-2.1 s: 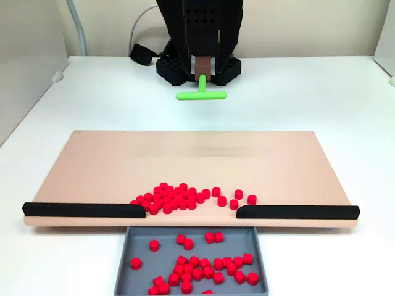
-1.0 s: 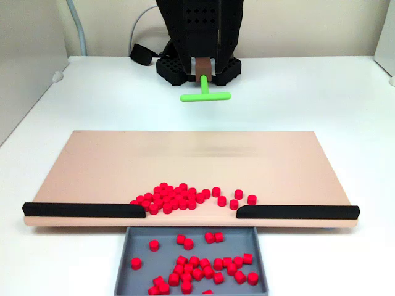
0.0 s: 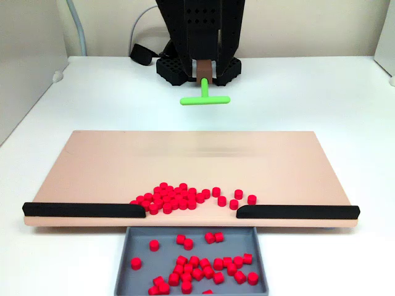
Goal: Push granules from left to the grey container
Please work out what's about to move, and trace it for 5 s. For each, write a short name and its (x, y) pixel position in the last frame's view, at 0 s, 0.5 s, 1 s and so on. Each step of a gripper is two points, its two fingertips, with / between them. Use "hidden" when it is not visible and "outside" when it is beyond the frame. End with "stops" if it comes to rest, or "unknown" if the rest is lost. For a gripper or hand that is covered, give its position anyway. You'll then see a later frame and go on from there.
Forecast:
green T-shaped pusher with brown handle: (205, 86) (201, 86) (204, 88) (215, 109) (263, 125) (284, 142) (287, 159) (291, 176) (288, 184) (272, 187) (265, 189)
black robot gripper: (192, 76)/(217, 77) (189, 76)/(215, 76) (195, 76)/(222, 78) (226, 89)/(246, 103) (281, 104)/(300, 123) (305, 122)/(323, 142) (312, 141)/(327, 162) (318, 159)/(331, 182) (317, 167)/(327, 192) (300, 173)/(309, 198) (293, 174)/(301, 200)

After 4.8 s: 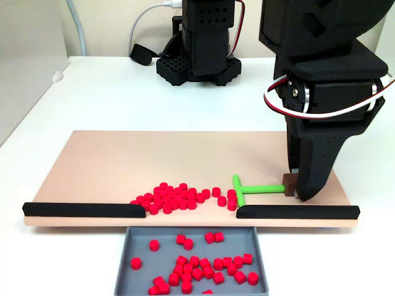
green T-shaped pusher with brown handle: (266, 189) (262, 191) (256, 193) (253, 195) (246, 197) (238, 199) (230, 200) (230, 200) (251, 174) (260, 139) (218, 68)
pile of red granules: (180, 199) (180, 199) (179, 199) (178, 199) (176, 199) (173, 199) (170, 200) (169, 200) stops
black robot gripper: (294, 174)/(302, 200) (291, 175)/(299, 200) (285, 176)/(294, 202) (280, 177)/(291, 203) (273, 178)/(285, 203) (265, 179)/(276, 204) (257, 180)/(269, 205) (257, 180)/(269, 205) (275, 153)/(291, 176) (278, 118)/(298, 138) (220, 52)/(244, 61)

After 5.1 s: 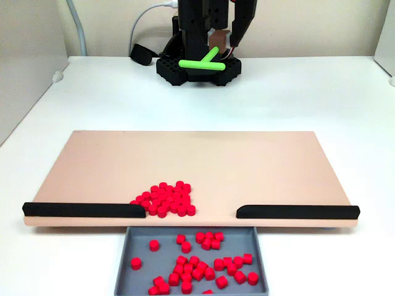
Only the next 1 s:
black robot gripper: (208, 38)/(233, 46) (197, 49)/(224, 49) (194, 49)/(220, 49)

